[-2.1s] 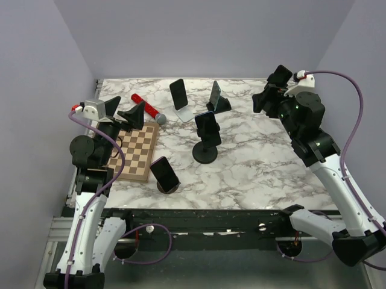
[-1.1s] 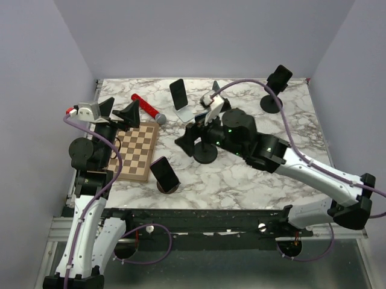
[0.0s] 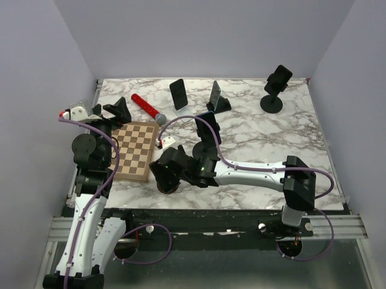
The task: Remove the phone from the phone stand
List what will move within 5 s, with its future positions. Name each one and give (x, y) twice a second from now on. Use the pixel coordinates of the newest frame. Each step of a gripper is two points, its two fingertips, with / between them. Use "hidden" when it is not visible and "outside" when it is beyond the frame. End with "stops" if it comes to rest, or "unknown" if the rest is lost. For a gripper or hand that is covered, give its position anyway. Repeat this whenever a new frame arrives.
black phone with purple edge: (165, 174) (165, 174) hidden hidden hidden hidden hidden (232, 114) hidden hidden (287, 129)
robot's left gripper: (100, 103)/(122, 97) (100, 103)/(122, 97) (100, 103)/(122, 97) (100, 103)/(122, 97) (100, 103)/(121, 96) (100, 104)/(121, 96) (101, 103)/(122, 96) (101, 103)/(122, 96) (102, 103)/(123, 96) (102, 103)/(122, 96) (115, 103)/(137, 99)
robot's right gripper: (156, 179)/(174, 167) (155, 178)/(172, 167) (150, 173)/(171, 164) (153, 176)/(172, 168) (154, 174)/(171, 167) (155, 173)/(172, 165) (165, 153)/(184, 142) (222, 103)/(245, 102) (271, 88)/(292, 92) (272, 103)/(290, 103) (283, 123)/(300, 124)

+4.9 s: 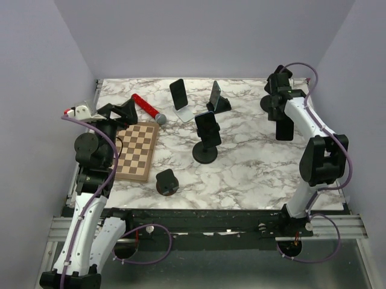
black phone with purple edge: (285, 126) (296, 141) (294, 146) (295, 141) stops
robot's left gripper: (111, 103)/(132, 98) (125, 104)/(148, 106) (128, 106)/(153, 112) (127, 106)/(153, 112) (127, 106)/(154, 113) (128, 106)/(154, 113) (137, 106)/(162, 113) (154, 107)/(177, 117) (142, 106)/(167, 113) (138, 107)/(164, 113) (136, 107)/(162, 112)
robot's right gripper: (278, 120)/(295, 119) (289, 136)/(306, 135) (287, 142)/(303, 140) (287, 137)/(303, 135) (287, 137)/(303, 135) (286, 136)/(305, 134) (281, 122)/(302, 123) (250, 113)/(268, 118) (210, 111)/(230, 109) (189, 120)/(211, 116) (193, 124)/(216, 120)

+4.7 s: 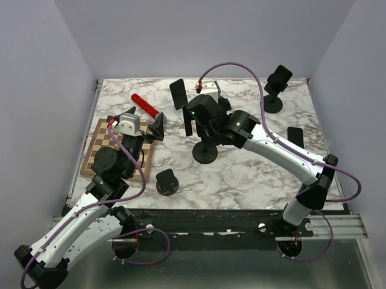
robot's left gripper: (137, 106)/(162, 112) (136, 107)/(162, 112) (135, 107)/(161, 112) (136, 107)/(161, 112) (136, 107)/(161, 112) (136, 107)/(162, 112) (137, 107)/(162, 112) (148, 109)/(170, 115) (174, 117)/(186, 122) (196, 127)/(203, 132) (196, 129)/(203, 132)
robot's right gripper: (189, 124)/(212, 120) (192, 125)/(216, 120) (193, 125)/(215, 121) (195, 124)/(217, 120) (200, 120)/(220, 117) (200, 120)/(221, 118) (201, 120)/(221, 119) (202, 121)/(221, 119) (206, 117)/(224, 115) (200, 119)/(218, 116) (199, 119)/(217, 116)

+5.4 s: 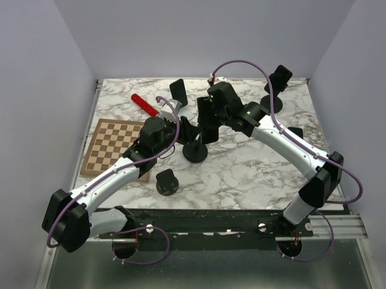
black phone with blue edge: (208, 126) (208, 126) (210, 127) (215, 131) (215, 132) (212, 131) (212, 130) (212, 129) (211, 128) (209, 127) (207, 126)
black clamp phone stand with round base: (199, 142) (198, 143) (198, 145) (198, 151) (201, 154) (201, 152) (200, 150) (198, 148) (200, 145) (198, 143) (197, 143)
robot's left gripper: (194, 126)/(201, 128) (199, 126)/(204, 128) (203, 127)/(205, 129) (208, 132)/(210, 134) (207, 131)/(211, 137) (205, 130)/(208, 133) (206, 131)/(209, 134) (207, 130)/(210, 133) (205, 130)/(208, 132) stops
robot's right gripper: (198, 120)/(216, 117) (197, 121)/(214, 117) (201, 121)/(217, 116) (205, 125)/(217, 120) (202, 124)/(215, 119) (197, 124)/(213, 118) (199, 125)/(213, 117) (202, 124)/(214, 117) (200, 123)/(216, 117) (198, 120)/(215, 116) (197, 120)/(214, 115)

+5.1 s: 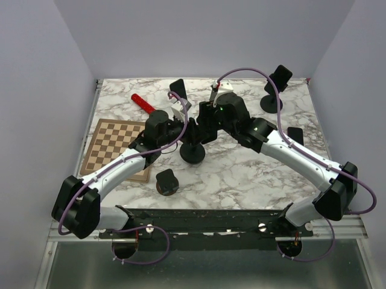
robot's left gripper: (202, 130)/(210, 134) (199, 127)/(206, 131) (199, 126)/(203, 129) (201, 128)/(204, 130) (200, 128)/(205, 131) (201, 128)/(206, 131) (202, 129)/(204, 131) (205, 128)/(207, 130) (206, 130)/(208, 132) (207, 132)/(209, 134) (203, 130)/(206, 133)
robot's right gripper: (197, 119)/(214, 115) (195, 120)/(212, 115) (194, 120)/(211, 116) (194, 121)/(211, 116) (195, 120)/(212, 116) (195, 120)/(212, 115) (195, 120)/(212, 115) (202, 120)/(217, 113) (201, 123)/(212, 113) (201, 126)/(209, 115) (198, 129)/(204, 120)

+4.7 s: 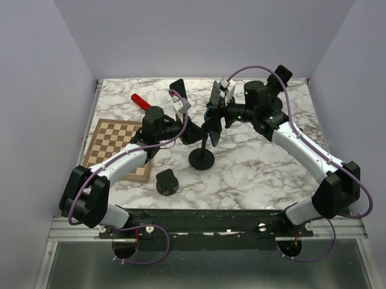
black phone with blue edge: (214, 128) (208, 129) (244, 132) (269, 137) (273, 148) (276, 142) (279, 138) stops
black clamp phone stand with round base: (204, 146) (201, 141) (198, 141) stops
robot's left gripper: (206, 132)/(208, 134) (202, 131)/(204, 134) (197, 134)/(200, 136) (185, 122)/(200, 133) (172, 113)/(191, 123) stops
robot's right gripper: (201, 126)/(209, 115) (201, 120)/(211, 113) (239, 113)/(258, 113) (262, 126)/(280, 128) (266, 138)/(283, 139) (270, 134)/(285, 134) (272, 131)/(288, 131) (271, 130)/(286, 131) (269, 130)/(286, 130) (267, 130)/(285, 131) (244, 107)/(260, 111)

